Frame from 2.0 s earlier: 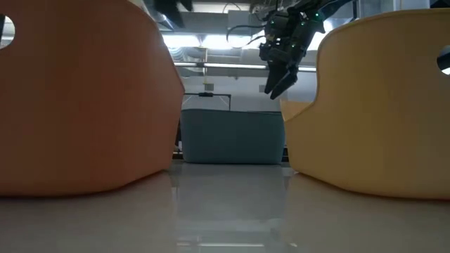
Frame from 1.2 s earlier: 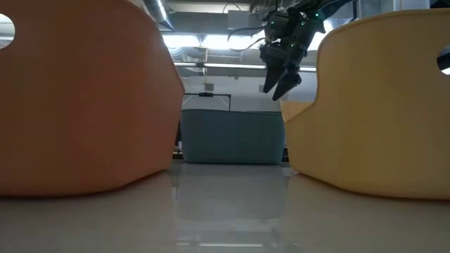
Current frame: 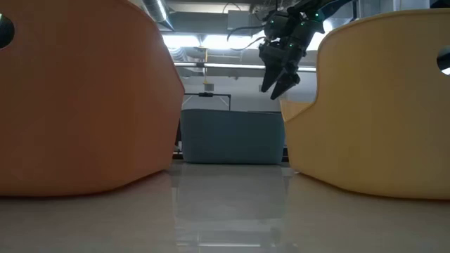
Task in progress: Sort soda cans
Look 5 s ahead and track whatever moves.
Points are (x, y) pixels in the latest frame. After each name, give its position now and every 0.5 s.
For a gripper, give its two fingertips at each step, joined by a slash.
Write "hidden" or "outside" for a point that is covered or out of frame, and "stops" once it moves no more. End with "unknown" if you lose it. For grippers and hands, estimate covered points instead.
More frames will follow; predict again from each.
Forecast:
white and blue bottle: hidden hidden hidden hidden hidden (184, 48) (199, 84) hidden hidden hidden hidden
left gripper: outside outside outside outside outside (187, 40)/(173, 45) (203, 79)/(189, 79) (202, 122)/(191, 118) (204, 137)/(193, 133) (208, 126)/(197, 121) (190, 91)/(181, 87)

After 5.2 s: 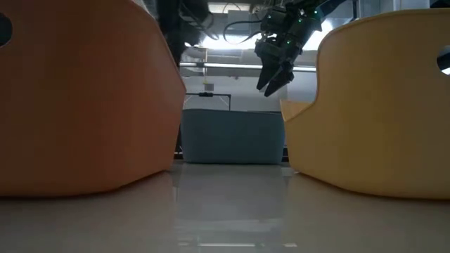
right gripper: (258, 90)/(266, 96) (255, 88)/(263, 95) (254, 87)/(262, 94) (254, 87)/(262, 94) (254, 87)/(262, 94) (254, 87)/(262, 94) (254, 87)/(262, 94) (255, 88)/(264, 96) (254, 74)/(261, 86) (252, 61)/(259, 76) (252, 49)/(259, 66)

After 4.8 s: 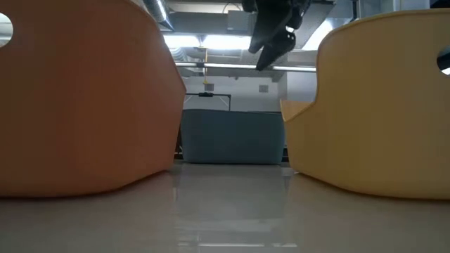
right gripper: (251, 53)/(258, 70) (253, 44)/(260, 59) (249, 42)/(257, 56) (247, 41)/(257, 56) (247, 42)/(257, 55) (247, 43)/(257, 55) stops

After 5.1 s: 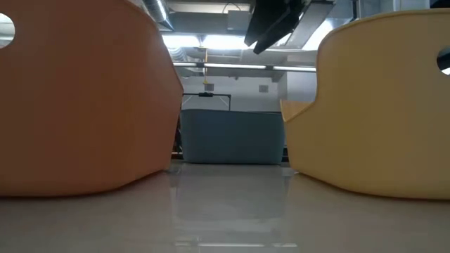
red soda can: hidden hidden hidden (5, 27) (11, 32) hidden hidden hidden hidden (7, 48) (7, 48)
right gripper: (247, 46)/(256, 53) (247, 46)/(256, 53) (247, 46)/(255, 53) (248, 46)/(255, 53) (248, 46)/(255, 53) (248, 46)/(255, 53) (247, 45)/(255, 53) (246, 44)/(254, 53) (245, 42)/(253, 52) (244, 40)/(252, 50) (253, 38)/(258, 48)

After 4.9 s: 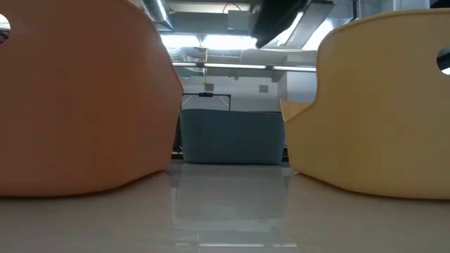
red soda can: hidden hidden hidden hidden hidden hidden (443, 61) (424, 22) (324, 5) (227, 3) (206, 5)
yellow plastic bin: (378, 108) (378, 108) (378, 108) (378, 108) (378, 108) (378, 108) (377, 108) (369, 108) stops

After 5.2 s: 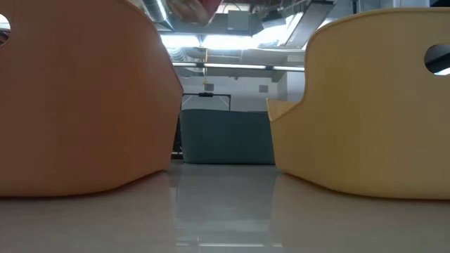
red soda can: (7, 48) (7, 48) (7, 48) (7, 47) (11, 47) (17, 48) stops
red soda can: (198, 6) (186, 11) hidden hidden hidden hidden hidden hidden hidden hidden hidden
right gripper: outside outside (137, 74)/(148, 84) (133, 89)/(144, 101) (141, 86)/(153, 96) (181, 54)/(194, 59) (330, 20)/(336, 21) outside outside outside outside

